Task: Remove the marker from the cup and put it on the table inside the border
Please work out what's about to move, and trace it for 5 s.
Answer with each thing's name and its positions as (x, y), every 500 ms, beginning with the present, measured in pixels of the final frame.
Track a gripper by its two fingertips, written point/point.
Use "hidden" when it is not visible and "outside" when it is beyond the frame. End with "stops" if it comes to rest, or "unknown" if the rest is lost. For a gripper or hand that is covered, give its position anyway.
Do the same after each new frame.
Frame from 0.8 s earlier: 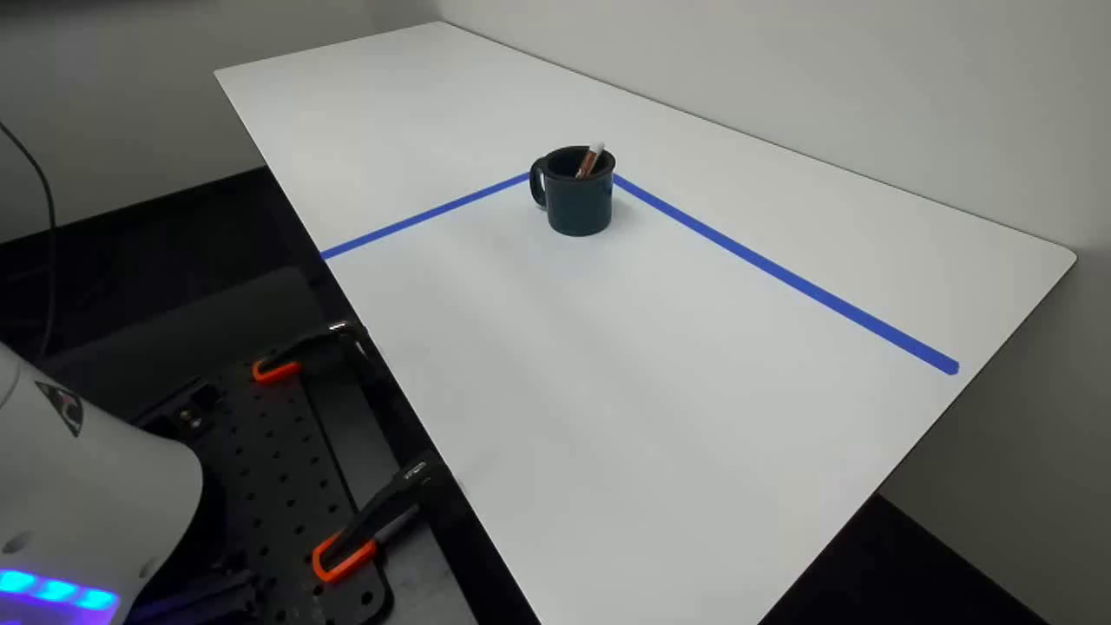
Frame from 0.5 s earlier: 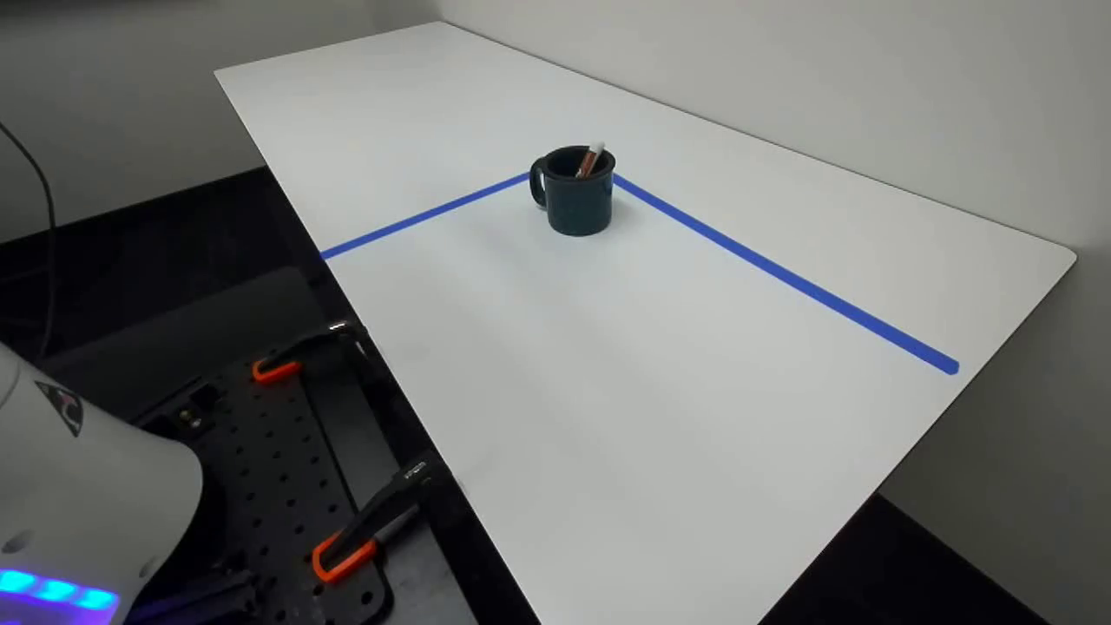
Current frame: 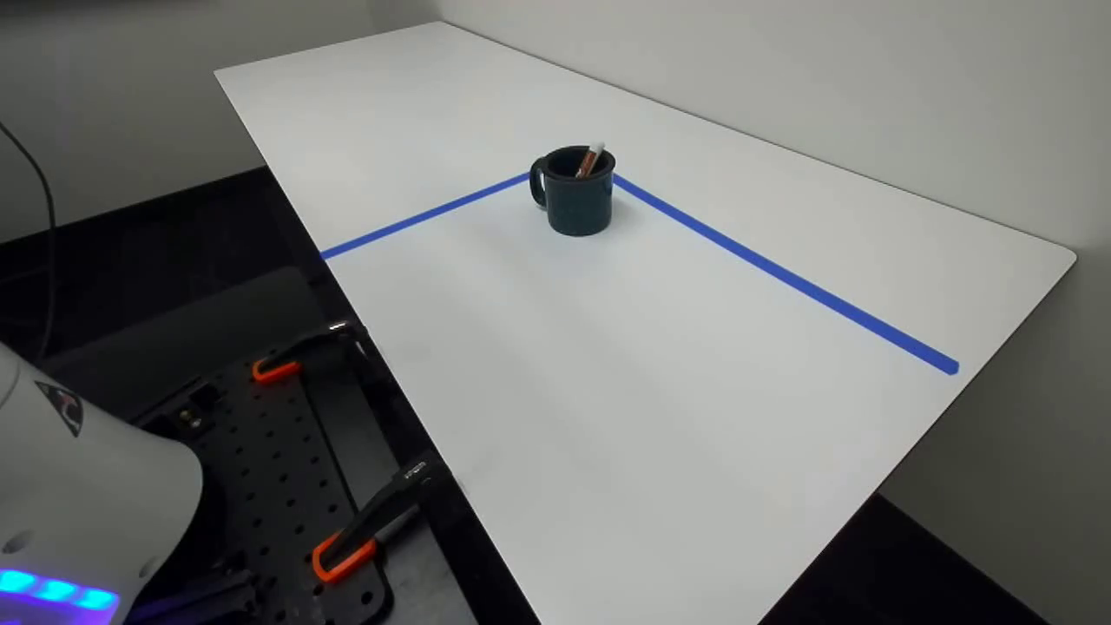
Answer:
gripper: outside outside outside outside/(476, 1) (569, 70)/(515, 65) (586, 111)/(536, 102) (598, 148)/(550, 135) (590, 160)/(558, 151) (586, 165)/(560, 157) (583, 172)/(561, 165) (592, 176)/(566, 167)

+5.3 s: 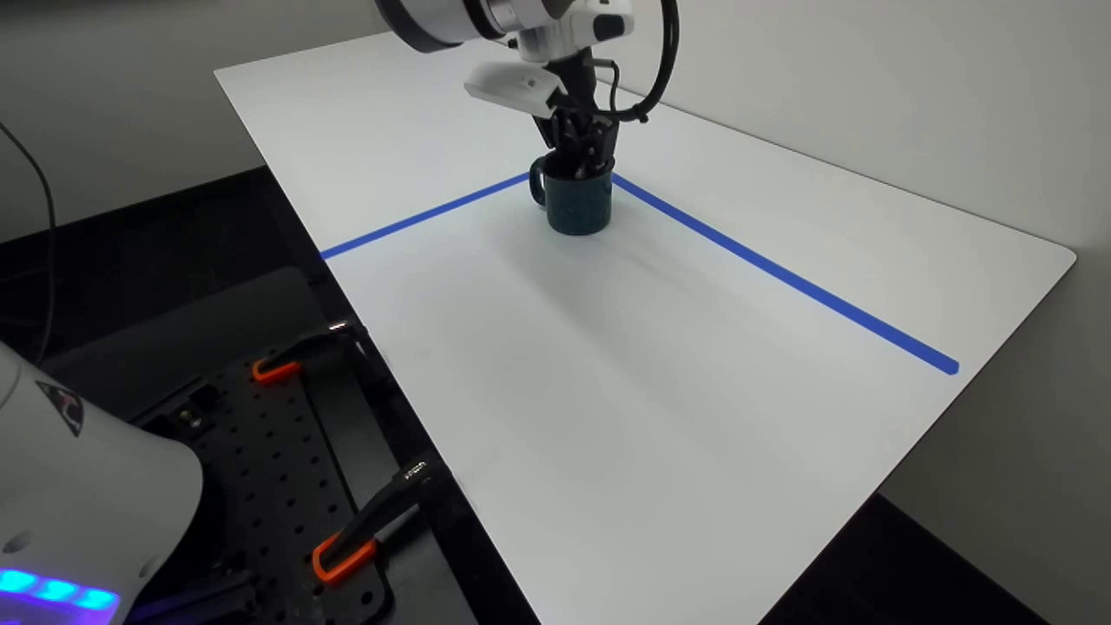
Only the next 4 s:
marker with orange cap: (578, 179) (573, 179) (575, 128) (591, 122) (600, 181) (590, 228) (597, 247) (608, 259) (612, 263)
gripper: (595, 181)/(573, 173) (585, 176)/(576, 172) (584, 115)/(574, 113) (609, 102)/(598, 101) (621, 175)/(610, 171) (603, 230)/(594, 223) (611, 246)/(602, 239) (632, 255)/(608, 237) (661, 229)/(615, 197)

